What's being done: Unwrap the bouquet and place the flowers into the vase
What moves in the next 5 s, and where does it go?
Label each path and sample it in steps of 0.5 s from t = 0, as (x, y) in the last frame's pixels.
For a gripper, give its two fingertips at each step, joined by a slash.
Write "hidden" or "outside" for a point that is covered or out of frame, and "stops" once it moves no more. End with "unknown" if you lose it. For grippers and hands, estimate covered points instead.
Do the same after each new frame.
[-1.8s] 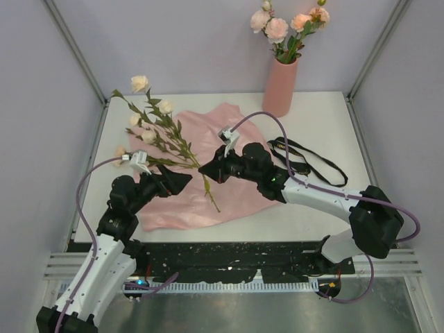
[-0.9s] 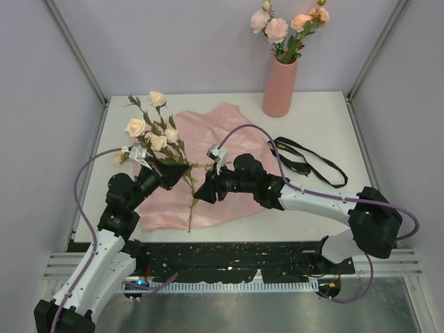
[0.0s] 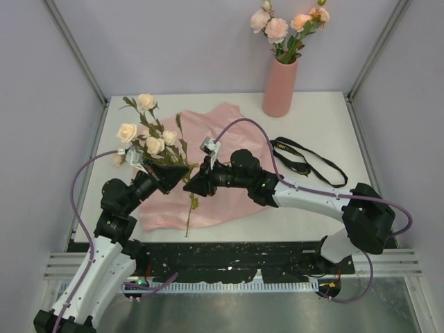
large cream rose spray: (157, 153) (165, 125) (247, 59) (287, 30) (302, 24) (306, 23) (297, 26) (296, 28) (295, 30) stops
robot's left gripper: (187, 167)/(187, 167) (173, 171)/(188, 176) (164, 176)/(183, 185) (155, 181)/(177, 188) (155, 181)/(177, 189) (154, 181)/(176, 188) (153, 181)/(175, 188) (153, 181)/(175, 188) (153, 181)/(175, 188) (146, 182)/(169, 186) (127, 183)/(153, 182)
robot's right gripper: (185, 186)/(186, 183) (193, 163)/(193, 162) (249, 80)/(250, 79) (287, 39)/(288, 39) (301, 32)/(302, 31) (303, 25)/(304, 25) (293, 42)/(294, 42) (283, 53)/(293, 51) (289, 36)/(306, 34) (306, 25)/(328, 25) (223, 124)/(239, 117)

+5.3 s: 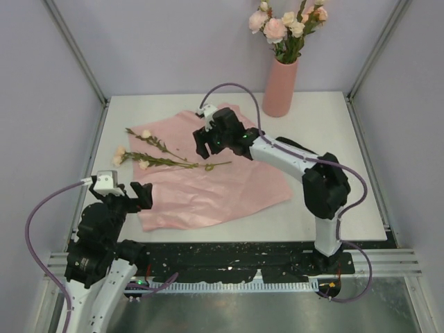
robot's left gripper: (124, 184)/(150, 183) (123, 185)/(149, 183) (123, 185)/(149, 183) (123, 185)/(149, 183) (123, 185)/(149, 183) (123, 185)/(149, 183) (136, 188)/(158, 183) (146, 192)/(166, 184) (147, 192)/(166, 184) (148, 192)/(166, 183) (150, 193)/(169, 184)
robot's right gripper: (198, 151)/(212, 141) (196, 169)/(207, 159) (189, 168)/(199, 158) (192, 170)/(200, 162) (194, 169)/(197, 165) (194, 168)/(194, 168) (185, 153)/(185, 153) (198, 170)/(202, 165) (206, 180)/(210, 174) (209, 181)/(212, 177) (210, 179)/(210, 178)

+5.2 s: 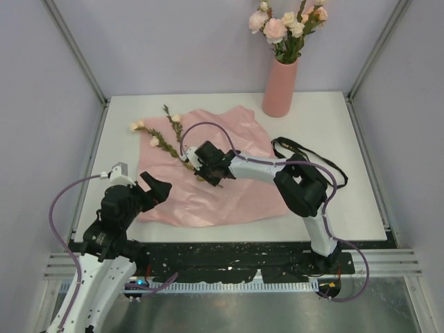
slender cream rose spray: (173, 146) (167, 147) (166, 148) (166, 148) (166, 148) (167, 148) (167, 148) (168, 148) (169, 148) (172, 135) (182, 130)
robot's left gripper: (151, 193)/(169, 184) (164, 197)/(179, 184) (154, 189)/(168, 175) (137, 191)/(151, 176) (139, 165)/(152, 151) (153, 164)/(167, 152) (163, 161)/(177, 151) (168, 161)/(179, 154) (173, 159)/(174, 159) (173, 138)/(174, 137) (187, 148)/(188, 148)
robot's right gripper: (210, 181)/(210, 180) (199, 183)/(199, 183) (190, 174)/(195, 170) (183, 177)/(191, 171) (191, 170)/(200, 163) (199, 167)/(215, 156) (204, 165)/(221, 154) (208, 165)/(224, 154) (211, 163)/(229, 151) (204, 162)/(219, 149) (191, 164)/(200, 157)

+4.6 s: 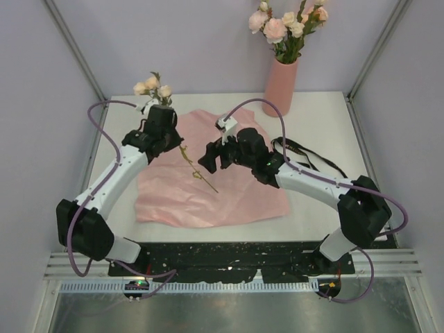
slender cream rose spray: (173, 130) (186, 130) (190, 120) (260, 63) (302, 32) (315, 25) (313, 27) (305, 28) (305, 27) (300, 29) (298, 30)
robot's left gripper: (177, 140)/(178, 140) (190, 144)/(191, 144) (187, 145)/(204, 143) (169, 141)/(193, 144) (164, 166)/(188, 173) stops
robot's right gripper: (199, 161)/(213, 150) (190, 166)/(197, 160) (194, 158)/(195, 158) (239, 84)/(239, 84) (284, 13)/(285, 12) (294, 14)/(295, 14) (289, 31)/(290, 30) (277, 41)/(295, 35) (285, 29)/(310, 22) (278, 56)/(301, 52) (276, 90)/(297, 86)

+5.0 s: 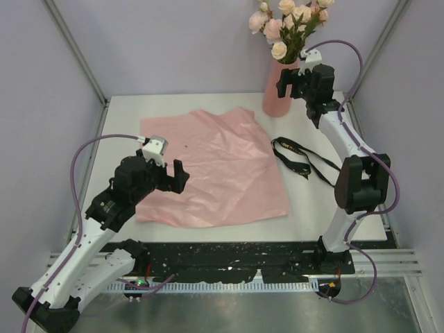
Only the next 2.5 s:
robot's left gripper: (164, 166)/(188, 174) (164, 166)/(188, 174) (165, 167)/(189, 174) (165, 167)/(189, 174) (158, 164)/(183, 172) (150, 163)/(175, 171)
robot's right gripper: (277, 85)/(299, 81) (281, 61)/(297, 58) (280, 64)/(288, 63) (286, 65)/(310, 61) (284, 123)/(306, 123) (284, 157)/(303, 152)

